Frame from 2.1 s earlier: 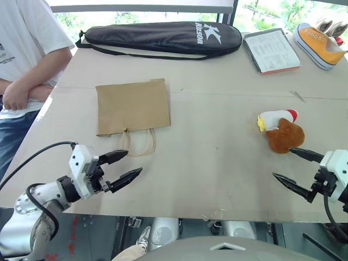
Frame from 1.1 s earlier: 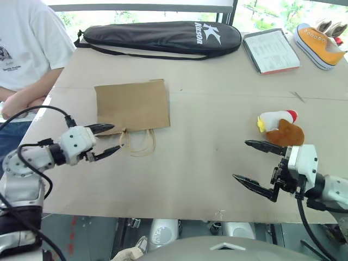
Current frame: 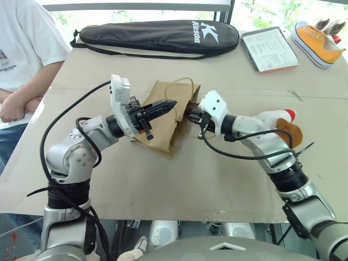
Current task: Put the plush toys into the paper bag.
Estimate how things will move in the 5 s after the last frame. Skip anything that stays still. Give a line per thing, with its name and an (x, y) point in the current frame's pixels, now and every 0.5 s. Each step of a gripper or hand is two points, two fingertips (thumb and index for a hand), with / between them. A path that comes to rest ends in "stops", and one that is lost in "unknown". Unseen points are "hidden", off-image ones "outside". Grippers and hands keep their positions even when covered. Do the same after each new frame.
brown paper bag: (165, 117) (154, 122) (150, 116) (168, 123) (169, 123) (173, 122) (178, 121) (175, 119) (183, 113) (182, 112) (182, 110)
left gripper: (177, 101)/(177, 103) (174, 98)/(174, 99) (132, 66)/(133, 69) (173, 88)/(174, 90) (181, 95)/(181, 97) (186, 99)/(186, 101) (191, 94)/(192, 96) (186, 88)/(187, 90) (189, 76)/(190, 78) (187, 69)/(188, 71) (177, 77)/(178, 79)
right gripper: (181, 111)/(180, 114) (166, 134)/(165, 136) (178, 130)/(177, 132) (194, 132)/(194, 134) (205, 129)/(204, 132) (209, 127)/(208, 130) (179, 122)/(179, 125) (165, 123)/(164, 127) (158, 118)/(155, 129) (164, 113)/(158, 131) (211, 110)/(200, 134)
hand on the left: (27, 102)/(33, 111) (24, 101)/(29, 110) (29, 95)/(36, 99) (24, 98)/(29, 105) (25, 99)/(30, 106) stops
hand on the right: (1, 113)/(3, 121) (0, 113)/(2, 121) (5, 105)/(8, 114) (0, 109)/(3, 117) stops

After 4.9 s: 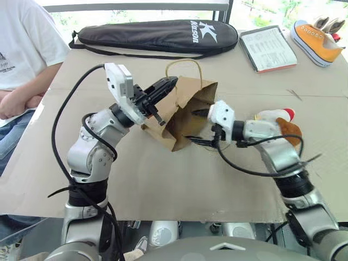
brown paper bag: (181, 111) (184, 107) (182, 110) (181, 109) (175, 110) (167, 113) (166, 116) (171, 119) (164, 121) (157, 122) (156, 121)
brown plush toy: (283, 135) (286, 137) (280, 134) (249, 107) (185, 116) hidden hidden (179, 120) hidden hidden hidden
white rocket plush toy: (275, 119) (279, 121) (275, 118) (275, 118) (276, 119) (272, 116) (263, 112) (233, 95) (205, 112) (192, 125) (210, 116)
left gripper: (177, 77)/(178, 79) (180, 76)/(181, 78) (186, 76)/(186, 78) (184, 74)/(184, 76) (189, 78)/(190, 79) (188, 82)/(189, 83) (185, 82)/(186, 84) (183, 79)/(184, 82) (182, 83)/(183, 85) stops
right gripper: (191, 113)/(184, 137) (290, 99)/(264, 120) (289, 134)/(281, 141) (254, 111)/(252, 116) (186, 111)/(185, 114) (203, 111)/(201, 115) (236, 110)/(233, 114) (240, 94)/(238, 101) (214, 101)/(212, 117) (199, 102)/(194, 127) (219, 124)/(208, 136)
hand on the left: (26, 100)/(30, 107) (31, 97)/(36, 103) (30, 82)/(36, 98) (26, 102)/(28, 109) (25, 101)/(27, 108) (26, 99)/(28, 107) stops
hand on the right: (0, 111)/(2, 119) (5, 107)/(8, 114) (4, 109)/(7, 116) (2, 112)/(5, 119) (1, 111)/(4, 117) (3, 109)/(5, 115) stops

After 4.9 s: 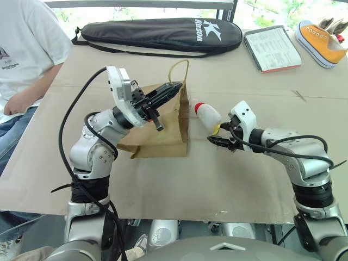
brown paper bag: (156, 121) (156, 121) (158, 121) (161, 123) (165, 126) (167, 127) (168, 127) (169, 127) (174, 121) (204, 99) (217, 109)
brown plush toy: hidden hidden hidden hidden hidden hidden hidden hidden hidden (212, 110) (224, 123)
white rocket plush toy: (208, 117) (218, 110) (219, 114) (207, 117) (195, 120) (188, 123) (189, 124) (191, 125) (192, 115) (196, 98) (212, 110)
left gripper: (181, 83)/(182, 85) (179, 87)/(180, 89) (181, 88)/(182, 89) (187, 88)/(187, 90) (192, 88)/(193, 90) (193, 93)/(194, 95) (192, 93)/(193, 95) (191, 93)/(191, 95) (182, 81)/(182, 83) (171, 60)/(171, 63) (177, 69)/(185, 78)
right gripper: (217, 125)/(207, 138) (223, 119)/(211, 132) (226, 92)/(214, 109) (207, 100)/(199, 117) (189, 108)/(185, 124) (181, 112)/(179, 135) (198, 120)/(195, 135) (215, 129)/(212, 135) (226, 102)/(224, 104) (246, 46)/(244, 50) (258, 82)/(246, 92)
hand on the left: (28, 98)/(30, 106) (28, 98)/(30, 106) (29, 97)/(31, 105) (28, 98)/(31, 105) (28, 98)/(30, 106) (28, 98)/(30, 106) (28, 98)/(30, 106) (29, 97)/(31, 105) (28, 98)/(30, 106) (18, 98)/(11, 107) (8, 108)/(7, 117)

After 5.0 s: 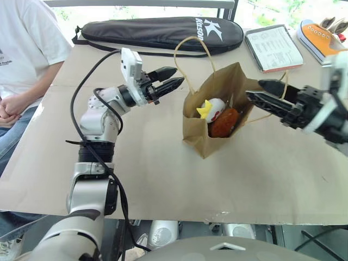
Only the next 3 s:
brown paper bag: (217, 109) (220, 109) (222, 110) (222, 109) (221, 107) (225, 104) (220, 102)
left gripper: (177, 69)/(185, 78) (183, 85)/(190, 99) (190, 101)/(196, 119) (194, 115)/(201, 136) (194, 113)/(205, 130) (197, 110)/(199, 111) (188, 99)/(189, 101)
right gripper: (258, 82)/(246, 92) (244, 99)/(236, 107) (231, 115)/(226, 121) (212, 127)/(210, 130) (204, 125)/(202, 128) (225, 125)/(220, 132) (252, 122)/(237, 145)
hand on the left: (8, 108)/(7, 117) (10, 107)/(7, 116) (12, 106)/(8, 116) (14, 106)/(8, 115) (16, 103)/(10, 112) (18, 101)/(11, 111) (19, 99)/(12, 110)
hand on the right: (1, 103)/(8, 115) (1, 107)/(8, 117) (1, 110)/(8, 120) (1, 113)/(8, 122) (2, 111)/(10, 120) (4, 109)/(12, 119) (5, 108)/(13, 117)

